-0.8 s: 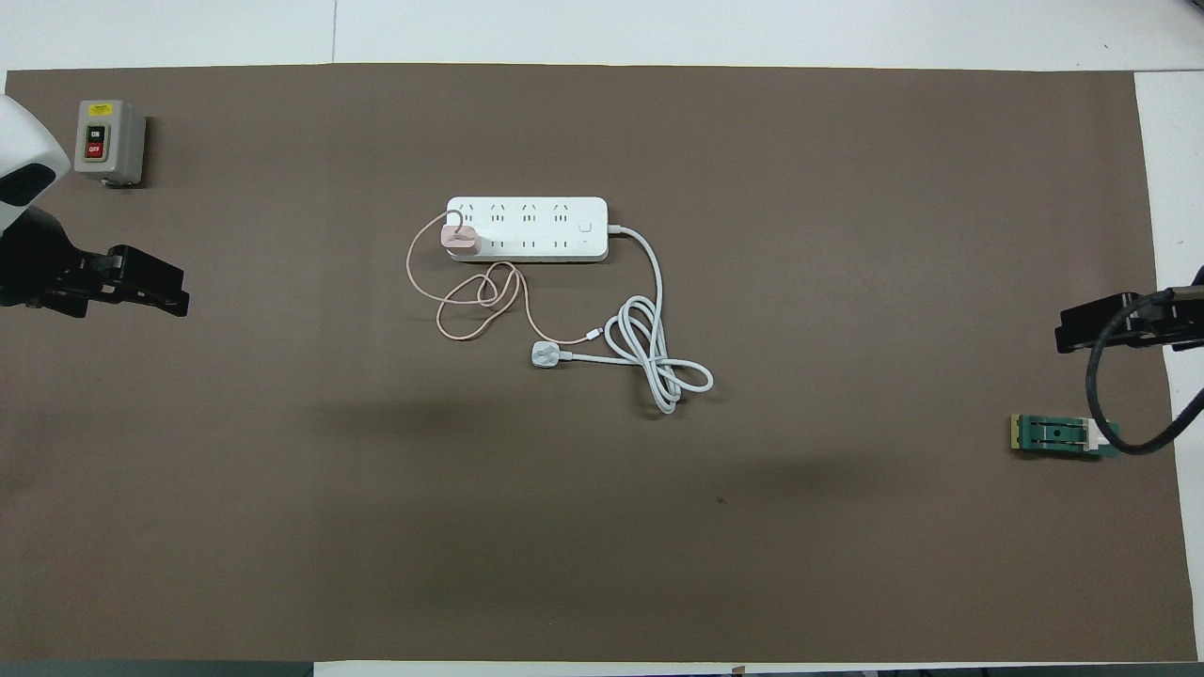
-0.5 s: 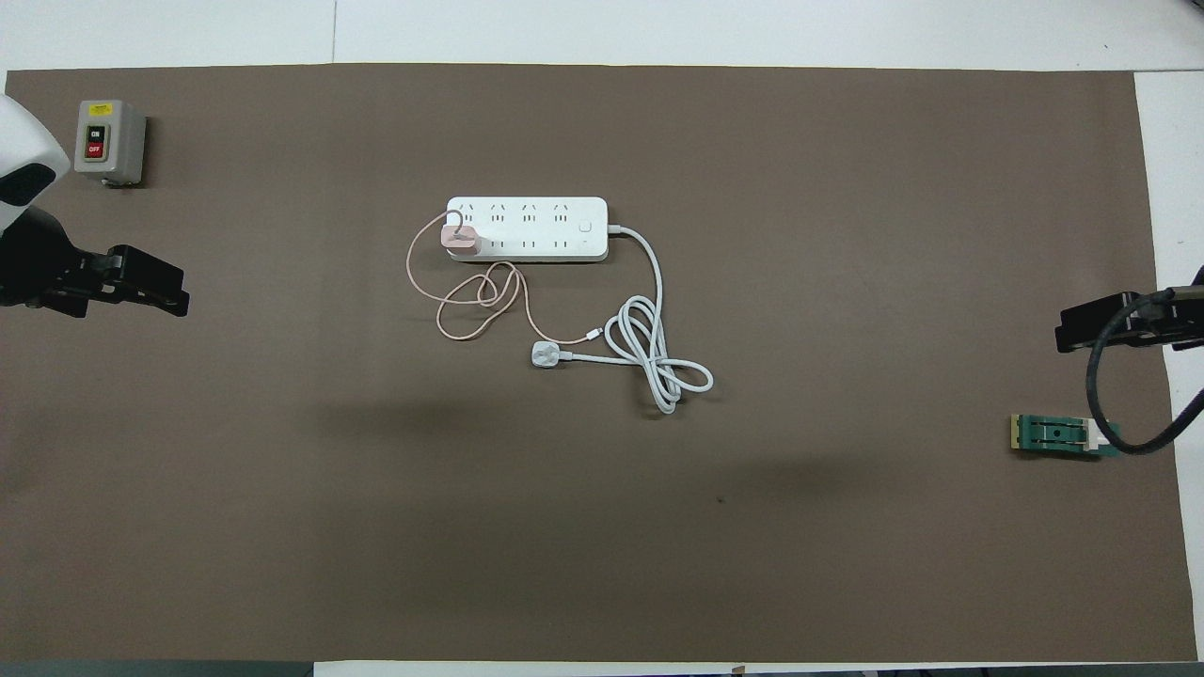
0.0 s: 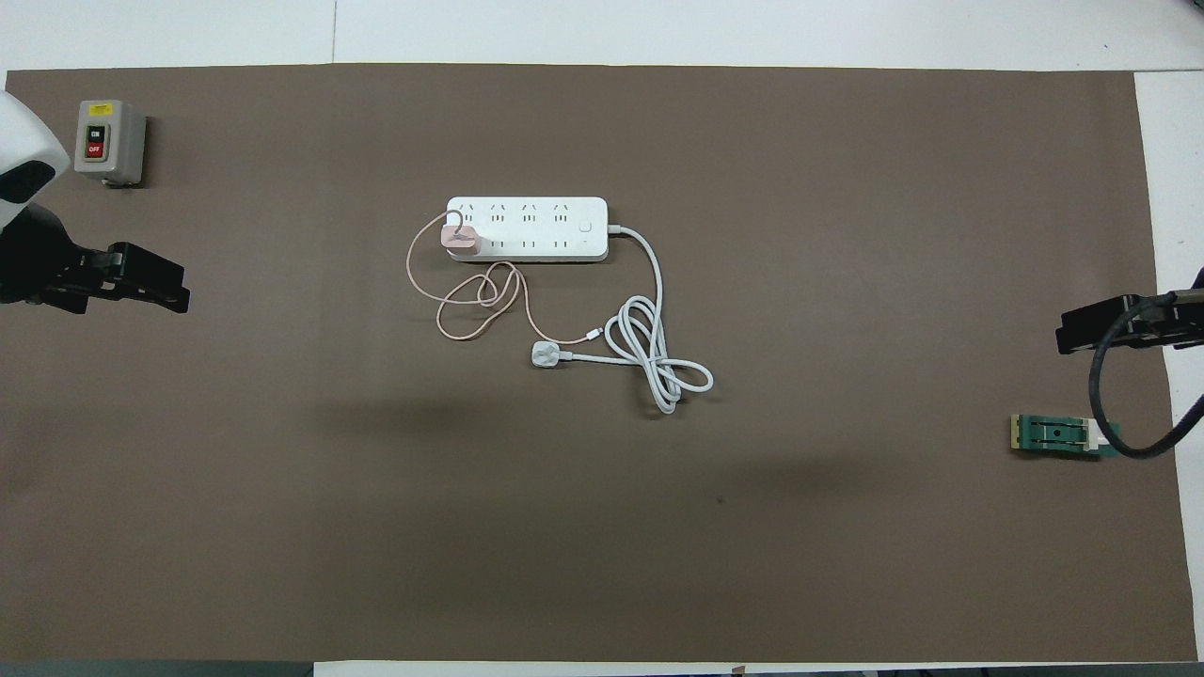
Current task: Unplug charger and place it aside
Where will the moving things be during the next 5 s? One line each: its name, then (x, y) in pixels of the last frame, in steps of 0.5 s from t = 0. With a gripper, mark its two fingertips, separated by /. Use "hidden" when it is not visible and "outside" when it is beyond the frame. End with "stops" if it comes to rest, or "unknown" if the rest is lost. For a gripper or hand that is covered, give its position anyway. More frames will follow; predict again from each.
robot's left gripper: (177, 300)/(80, 303) (141, 288)/(42, 295) (143, 265)/(48, 307) (234, 222)/(188, 302) (337, 190)/(344, 268) (409, 196)/(421, 265) (443, 189)/(453, 255) (446, 205)/(455, 269) (455, 217)/(460, 269) (461, 231)/(463, 252) (460, 230)/(461, 251)
robot's right gripper: (1173, 334)/(1066, 340) (1080, 341)/(984, 319) (831, 316)/(771, 257) (684, 289)/(655, 218) (592, 273)/(583, 206) (573, 258)/(567, 196) stops

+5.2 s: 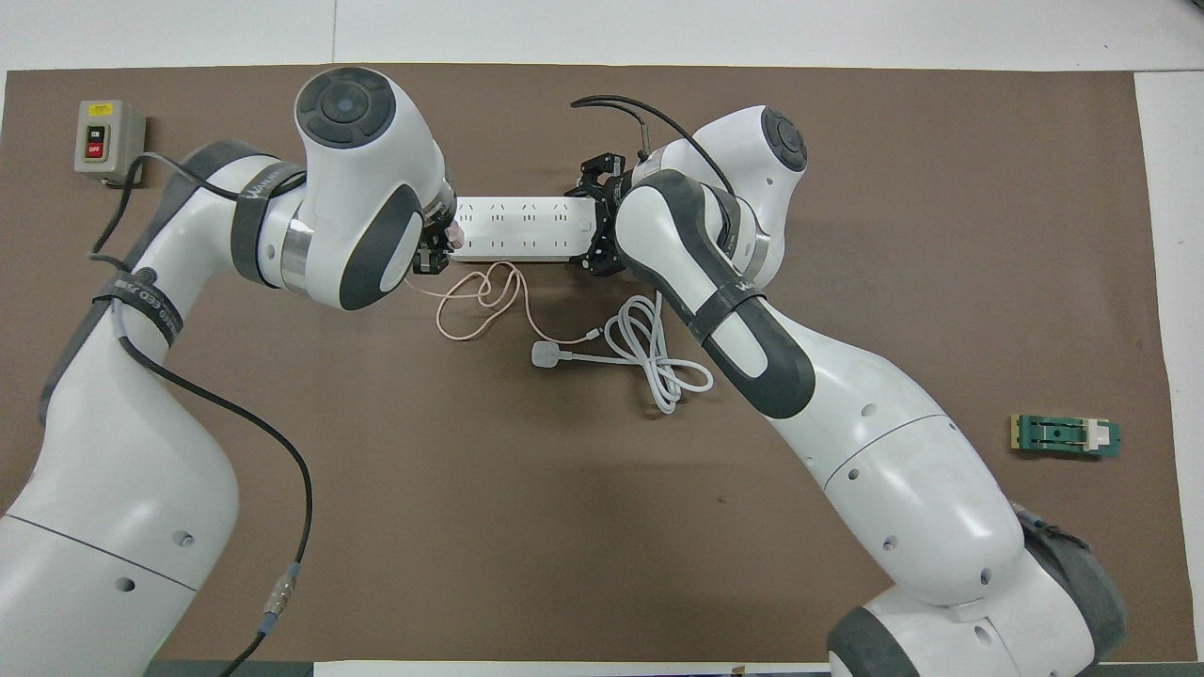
pink charger with cable: (446, 235) (290, 232) (80, 269) (97, 273) (215, 324) (220, 354) stops
robot's left gripper: (443, 223)/(442, 245) (297, 222)/(287, 247) (87, 269)/(67, 292) (120, 268)/(100, 290) (126, 260)/(71, 316) (126, 266)/(36, 308) (136, 297)/(34, 325) (114, 312)/(9, 331) (129, 312)/(26, 327) (141, 316)/(40, 327) (149, 314)/(48, 321)
robot's right gripper: (575, 257)/(570, 199) (575, 256)/(570, 195) (637, 214)/(628, 142) (828, 222)/(790, 143) (1015, 223)/(943, 164) (1155, 233)/(1055, 221) outside/(1109, 314) outside/(1106, 285) outside/(1113, 317) stops

